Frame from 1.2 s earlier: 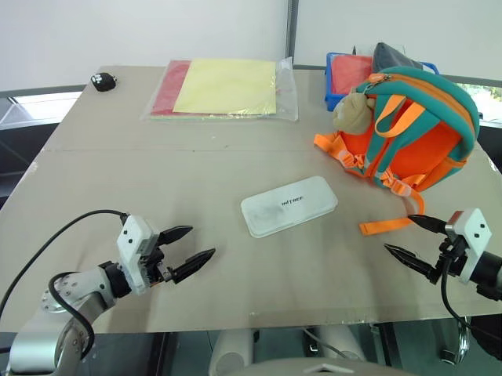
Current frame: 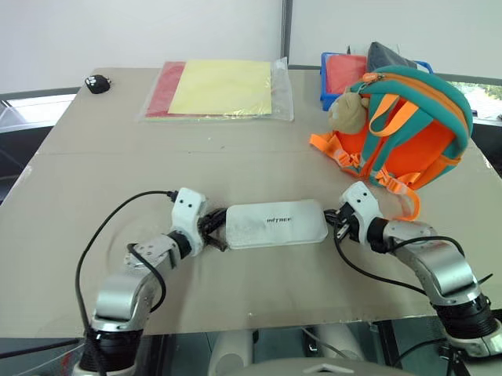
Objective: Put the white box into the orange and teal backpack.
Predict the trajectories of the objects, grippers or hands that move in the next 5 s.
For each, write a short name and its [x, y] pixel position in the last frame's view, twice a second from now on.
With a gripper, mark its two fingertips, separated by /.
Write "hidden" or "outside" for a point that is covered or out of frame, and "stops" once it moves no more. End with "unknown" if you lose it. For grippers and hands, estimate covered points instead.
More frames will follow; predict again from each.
white flat box: [276, 224] [269, 231] [259, 227] [251, 202] [242, 174] [242, 165] [242, 167] [225, 157] [201, 148] [202, 158] [202, 167]
orange and teal backpack: [409, 132] [409, 132] [409, 132] [409, 132] [396, 125] [380, 118] [374, 117] [359, 109] [337, 112] [323, 132] [309, 153]
beige plush keychain: [351, 114] [351, 114] [351, 114] [351, 114] [344, 97] [336, 82] [336, 77] [319, 72] [282, 94] [270, 138] [257, 182]
left gripper: [235, 210]/[242, 217] [211, 223]/[228, 224] [243, 232]/[249, 224] [239, 207]/[242, 202] [232, 179]/[235, 174] [232, 171]/[235, 165] [233, 171]/[236, 166] [219, 163]/[221, 157] [201, 155]/[203, 151] [204, 163]/[209, 166] [207, 172]/[215, 181]
right gripper: [313, 210]/[308, 215] [309, 217]/[304, 221] [309, 210]/[304, 216] [373, 176]/[356, 182] [390, 132]/[373, 137] [346, 107]/[340, 112] [330, 93]/[325, 97] [320, 71]/[315, 73] [298, 78]/[293, 79] [299, 113]/[294, 115] [300, 148]/[295, 151]

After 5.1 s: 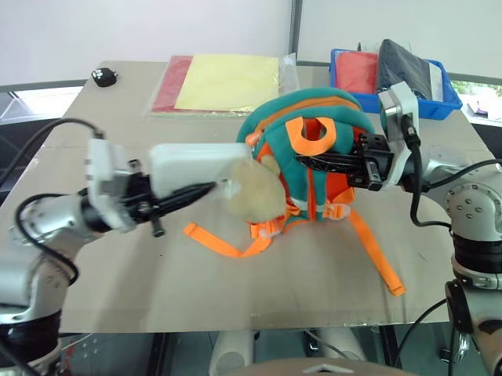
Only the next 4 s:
orange and teal backpack: [307, 157] [297, 167] [298, 166] [308, 156] [319, 144] [332, 135] [339, 142] [346, 150] [349, 154]
beige plush keychain: [255, 190] [232, 195] [247, 185] [249, 183] [244, 183] [247, 179] [253, 184] [259, 188] [263, 192]
left gripper: [207, 174]/[217, 184] [249, 152]/[256, 161] [231, 179]/[246, 187] [225, 188]/[237, 192] [225, 190]/[231, 190] [232, 188]/[233, 185] [221, 196]/[230, 201] [209, 204]/[228, 217] [198, 215]/[222, 233]
right gripper: [300, 155]/[296, 158] [296, 173]/[292, 176] [297, 170]/[293, 173] [315, 149]/[311, 152] [338, 125]/[334, 128] [361, 105]/[357, 109] [384, 139]/[373, 151] [407, 172]/[389, 194] [429, 204]/[407, 230]

